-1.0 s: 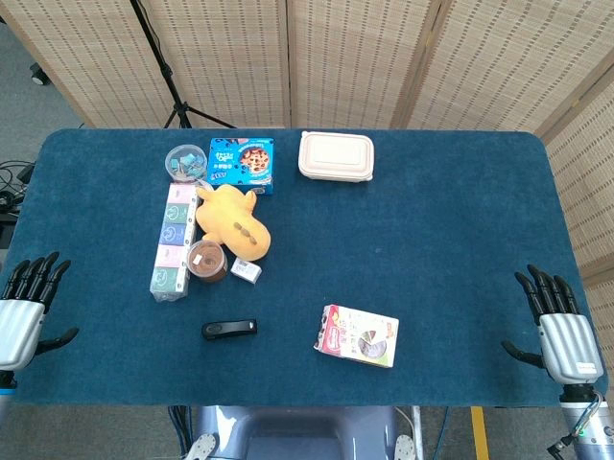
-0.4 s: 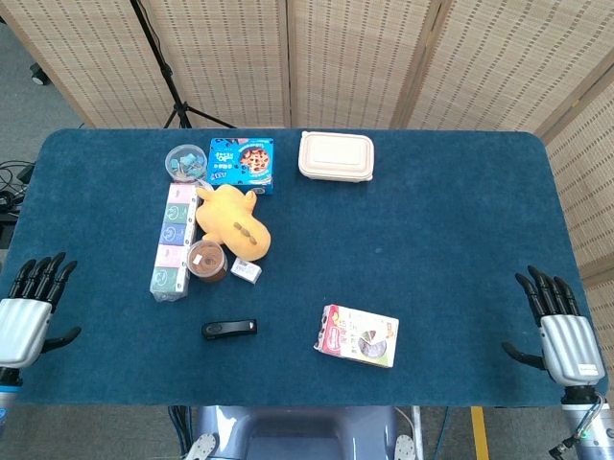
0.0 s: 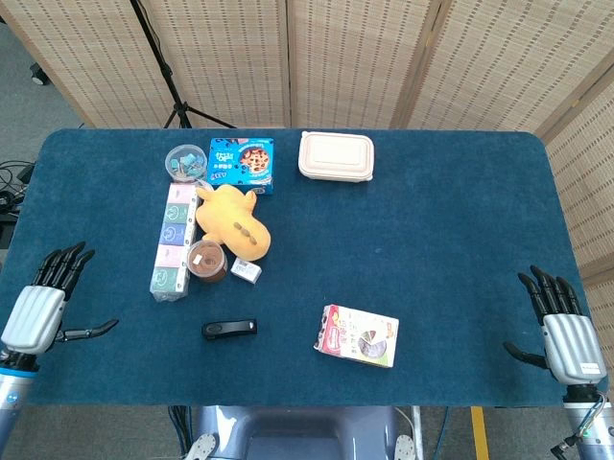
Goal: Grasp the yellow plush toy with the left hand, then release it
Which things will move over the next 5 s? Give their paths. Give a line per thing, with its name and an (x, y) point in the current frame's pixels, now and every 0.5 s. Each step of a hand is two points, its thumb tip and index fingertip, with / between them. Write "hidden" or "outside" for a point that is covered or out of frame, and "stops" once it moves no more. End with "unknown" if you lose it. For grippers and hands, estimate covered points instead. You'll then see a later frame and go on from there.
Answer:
yellow plush toy: (233, 222) (233, 222) (233, 222) (233, 222) (239, 224) (245, 228) (240, 225) stops
left robot hand: (118, 321)/(94, 251) (175, 268)/(162, 204) (224, 241)/(217, 181) (248, 236)/(242, 185) (271, 249)/(267, 198) (282, 268)/(284, 213) (267, 251)/(266, 197) (271, 251)/(272, 195) (279, 261)/(283, 205) (265, 239)/(262, 187) (279, 260)/(284, 205)
right robot hand: (504, 343)/(519, 273) (507, 337)/(522, 270) (514, 333)/(532, 267) (523, 332)/(543, 267) (526, 331)/(547, 267) (526, 331)/(548, 269) stops

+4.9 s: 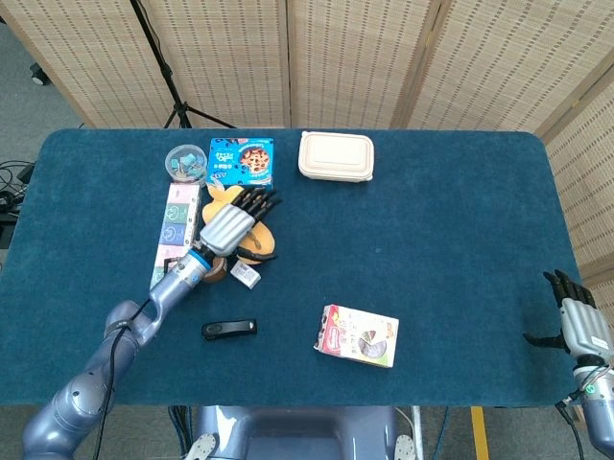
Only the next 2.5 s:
left robot hand: (277, 256)/(281, 200) (287, 275)/(294, 221) (277, 254)/(276, 204) (268, 236)/(265, 187) (274, 242)/(277, 186) (247, 243)/(253, 178)

